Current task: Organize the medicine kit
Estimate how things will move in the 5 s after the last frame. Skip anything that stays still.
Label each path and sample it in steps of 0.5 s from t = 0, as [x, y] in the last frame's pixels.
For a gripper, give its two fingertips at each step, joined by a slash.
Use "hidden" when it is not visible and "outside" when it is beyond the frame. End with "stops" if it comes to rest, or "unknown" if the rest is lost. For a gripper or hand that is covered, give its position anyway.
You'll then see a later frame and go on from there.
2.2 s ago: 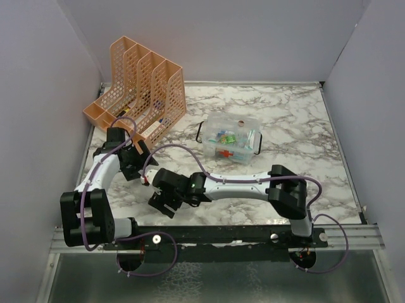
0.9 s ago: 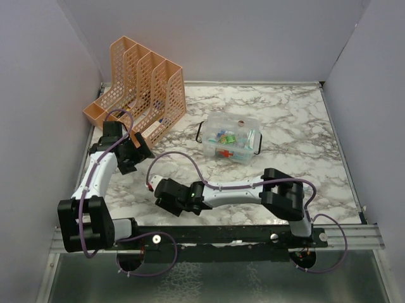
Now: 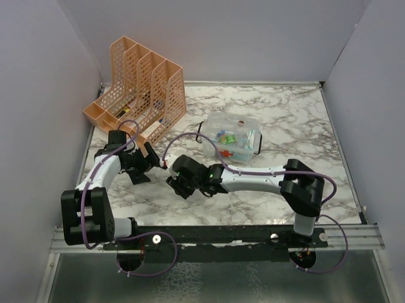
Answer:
clear plastic lid with black handle: [176, 182] [175, 182] [175, 182] [175, 182] [175, 182] [175, 182] [175, 182] [175, 180] [176, 178] [177, 173] [178, 161]
robot's left gripper: [151, 179]/[166, 166] [145, 179]/[160, 166] [148, 177]/[162, 164] [152, 177]/[166, 164] [153, 180]/[168, 168] [147, 179]/[162, 165] [150, 181]/[165, 167] [156, 178]/[169, 165] [163, 176]/[171, 164] [165, 165]/[167, 161] [161, 156]/[164, 153]
robot's right gripper: [176, 192]/[180, 186] [176, 195]/[185, 180] [177, 192]/[185, 180] [179, 189]/[184, 180] [179, 189]/[183, 181] [179, 194]/[190, 177] [180, 189]/[187, 177] [179, 185]/[186, 174] [178, 186]/[185, 175] [177, 184]/[187, 172] [177, 169]/[194, 158]

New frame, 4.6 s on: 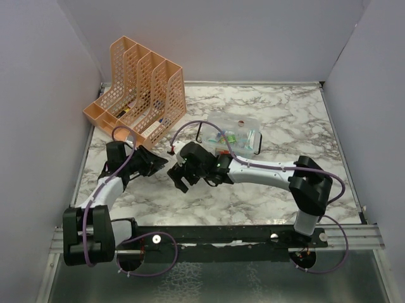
clear plastic lid with black handle: [177, 172] [178, 159] [179, 140] [184, 123] [207, 107] [218, 97] [220, 95] [222, 101] [227, 112] [231, 125] [232, 127]
robot's left gripper: [164, 164]/[167, 160] [160, 154]/[163, 151] [156, 136]/[159, 133] [159, 119]/[160, 116] [168, 99]/[169, 95] [192, 92]/[192, 88] [192, 92]/[192, 88] [195, 101]/[195, 96] [201, 123]/[205, 112] [196, 138]/[205, 126] [196, 139]/[206, 129]
robot's right gripper: [176, 185]/[188, 170] [180, 164]/[198, 156] [210, 142]/[226, 149] [213, 121]/[230, 131] [234, 104]/[241, 118] [237, 111]/[239, 123] [246, 107]/[245, 114] [246, 108]/[246, 113] [250, 117]/[250, 120] [253, 123]/[255, 126] [257, 124]/[259, 128]

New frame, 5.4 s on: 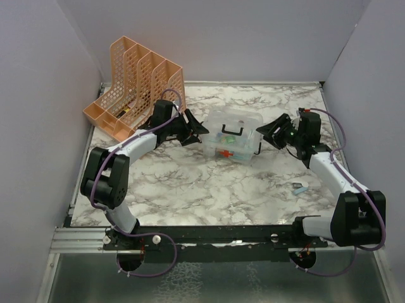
robot's left gripper: [200, 139]/[208, 131] [199, 138]/[206, 131] [198, 139]/[206, 133] [196, 141]/[207, 134] [196, 129]/[209, 123] [195, 135]/[208, 129] [196, 120]/[212, 118] [211, 114]/[232, 119] [213, 121]/[233, 130] [212, 123]/[231, 133] [212, 124]/[230, 133]
robot's right gripper: [258, 129]/[264, 136] [258, 133]/[265, 139] [257, 137]/[262, 140] [258, 139]/[265, 143] [256, 130]/[269, 138] [253, 135]/[267, 145] [256, 127]/[267, 138] [266, 129]/[271, 142] [263, 134]/[263, 148] [261, 133]/[259, 147] [261, 128]/[261, 139]

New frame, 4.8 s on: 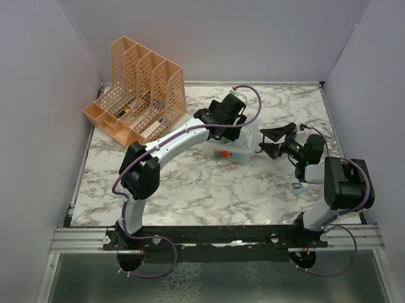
robot's right gripper: [261, 131]/[259, 144] [259, 131]/[261, 140] [258, 128]/[262, 136] [257, 129]/[261, 134] [258, 132]/[260, 134] [251, 126]/[254, 128] [252, 125]/[263, 135] [254, 135]/[257, 149] [256, 130]/[253, 143] [256, 127]/[259, 134] [254, 130]/[257, 134]

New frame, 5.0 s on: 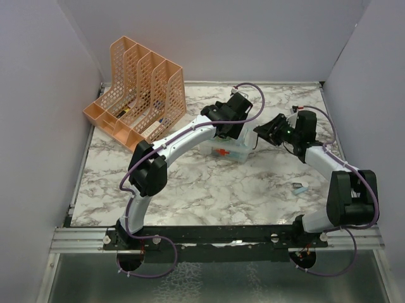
robot's left gripper: [214, 126]/[230, 133] [214, 126]/[230, 133] [215, 126]/[231, 132] [204, 116]/[224, 119] [183, 128]/[201, 121] [187, 137]/[199, 122] [193, 139]/[202, 123] [196, 137]/[202, 122] [195, 133]/[202, 121] [197, 130]/[205, 123] [197, 132]/[206, 129]
robot's right gripper: [254, 130]/[257, 134] [254, 130]/[256, 132] [251, 127]/[256, 130] [249, 117]/[263, 122] [221, 116]/[237, 115] [209, 126]/[223, 121] [212, 128]/[223, 124] stops

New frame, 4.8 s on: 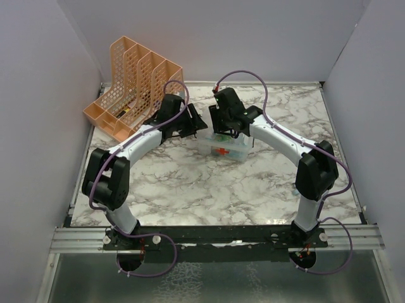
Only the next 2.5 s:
robot's left gripper: [197, 131]/[207, 126] [196, 132]/[206, 129] [197, 132]/[204, 131] [189, 119]/[209, 119] [157, 127]/[183, 128] [117, 132]/[145, 134]
robot's right gripper: [214, 128]/[223, 126] [214, 128]/[222, 126] [214, 128]/[222, 126] [226, 114]/[240, 113] [271, 136]/[297, 138] [307, 143]/[334, 148]

